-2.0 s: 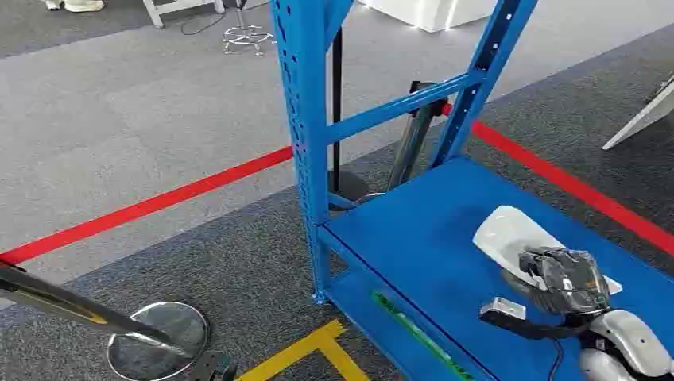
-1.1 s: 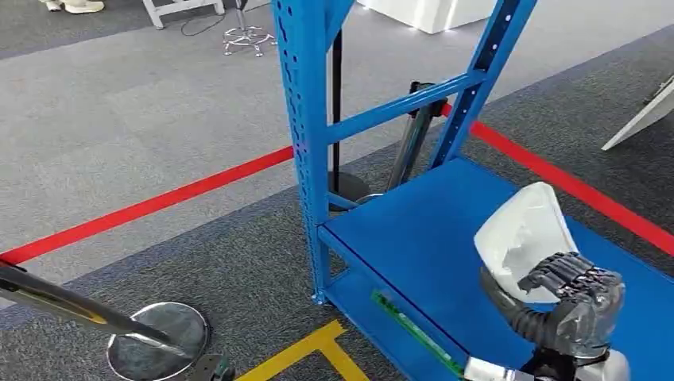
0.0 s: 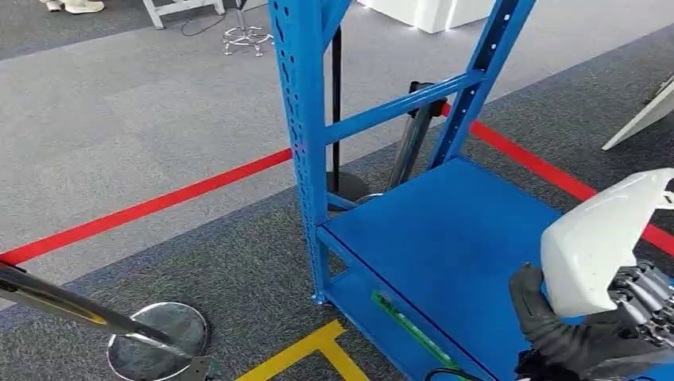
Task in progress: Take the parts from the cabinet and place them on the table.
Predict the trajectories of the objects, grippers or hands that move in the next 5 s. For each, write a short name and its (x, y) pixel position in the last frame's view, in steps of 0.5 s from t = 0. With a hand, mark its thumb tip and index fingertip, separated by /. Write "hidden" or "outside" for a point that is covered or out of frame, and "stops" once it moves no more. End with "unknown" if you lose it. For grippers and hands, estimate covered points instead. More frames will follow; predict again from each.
white plastic mirror cover: (602, 242) (578, 240) (557, 237) (527, 228) (502, 226) (464, 223) (452, 222) (448, 222) (444, 223) (440, 224) (439, 225)
right robot hand: (524, 268)/(611, 296) (504, 269)/(578, 290) (486, 267)/(547, 292) (462, 261)/(513, 287) (443, 261)/(493, 283) (415, 273)/(451, 284) (404, 273)/(440, 284) (398, 270)/(438, 283) (392, 268)/(434, 283) (386, 271)/(427, 284) (388, 273)/(427, 285)

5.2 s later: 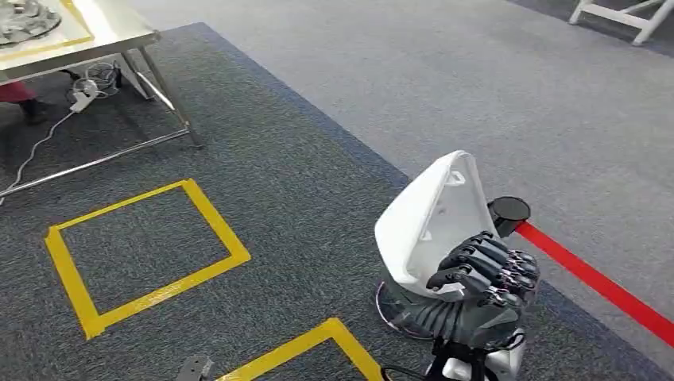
white plastic mirror cover: (438, 225) (438, 226) (435, 228) (428, 230) (420, 232) (414, 236) (413, 241) stops
right robot hand: (389, 274)/(428, 285) (387, 274)/(426, 286) (386, 273)/(425, 286) (382, 272)/(421, 286) (377, 270)/(417, 285) (374, 271)/(414, 287) (373, 275)/(413, 291) stops

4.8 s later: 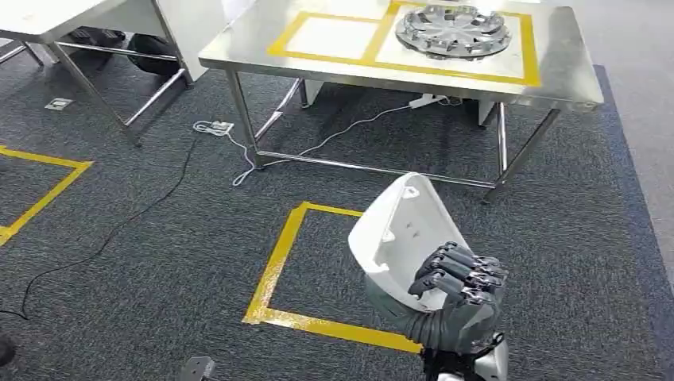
white plastic mirror cover: (409, 243) (415, 245) (416, 246) (416, 245) (417, 243) (416, 241) (442, 222) (464, 213) (462, 208) (459, 203) (445, 192)
right robot hand: (370, 276)/(409, 293) (375, 278)/(414, 294) (377, 278)/(416, 294) (377, 277)/(416, 293) (378, 277)/(416, 292) (377, 275)/(417, 289) (406, 247)/(451, 258) (427, 236)/(470, 248) (424, 231)/(467, 243) (422, 227)/(464, 237) (410, 216)/(451, 224)

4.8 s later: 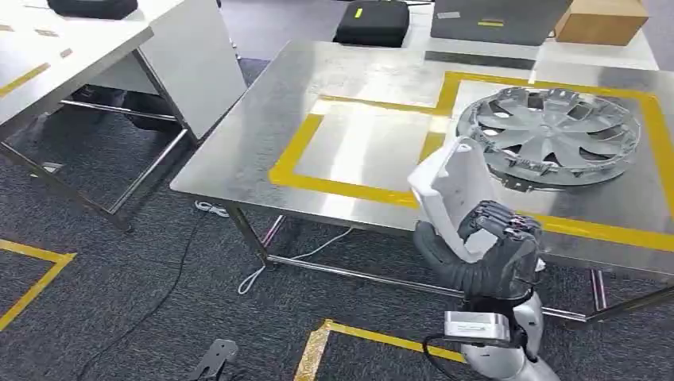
white plastic mirror cover: (457, 200) (428, 180) (398, 160) (384, 156) (366, 155) (355, 161) (350, 170) (348, 185) (346, 204) (344, 216) (341, 218)
right robot hand: (421, 224)/(462, 234) (394, 204)/(435, 210) (366, 183)/(408, 186) (353, 174)/(395, 176) (332, 169)/(371, 169) (318, 170)/(352, 167) (312, 176)/(340, 170) (308, 188)/(331, 182) (303, 202)/(323, 200) (301, 208)/(317, 201) (302, 201)/(315, 178)

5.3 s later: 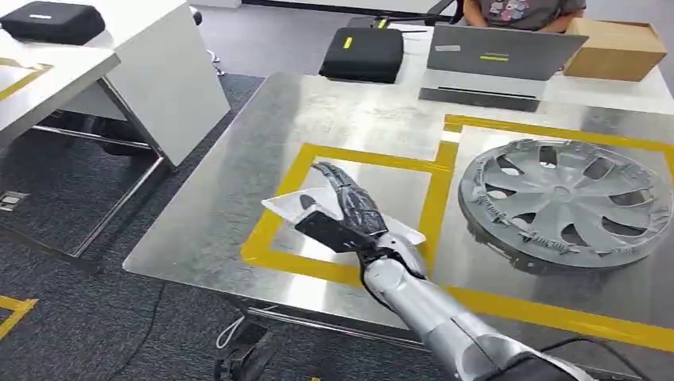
white plastic mirror cover: (339, 219) (341, 224) (321, 219) (322, 200) (330, 178) (336, 156) (337, 133) (336, 114) (331, 97) (338, 73) (345, 57)
right robot hand: (303, 197)/(314, 164) (392, 239)/(401, 174) (432, 270)/(444, 192) (438, 278)/(450, 198) (439, 281)/(450, 202) (440, 283)/(451, 205) (443, 284)/(455, 205) stops

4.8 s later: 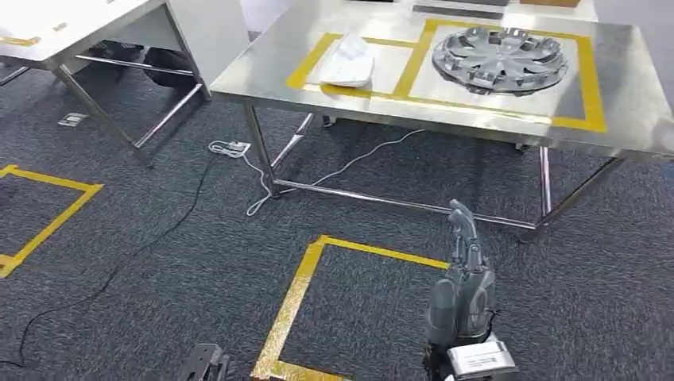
white plastic mirror cover: (348, 62) (340, 48) (345, 42) (362, 33) (430, 28) (501, 35) hidden hidden hidden hidden hidden
person's hand holding a controller: outside outside outside outside outside (55, 122)/(61, 122) (99, 113)/(105, 113) (172, 99)/(177, 99) (244, 84)/(250, 84) (313, 78)/(318, 77) (384, 79)/(390, 78)

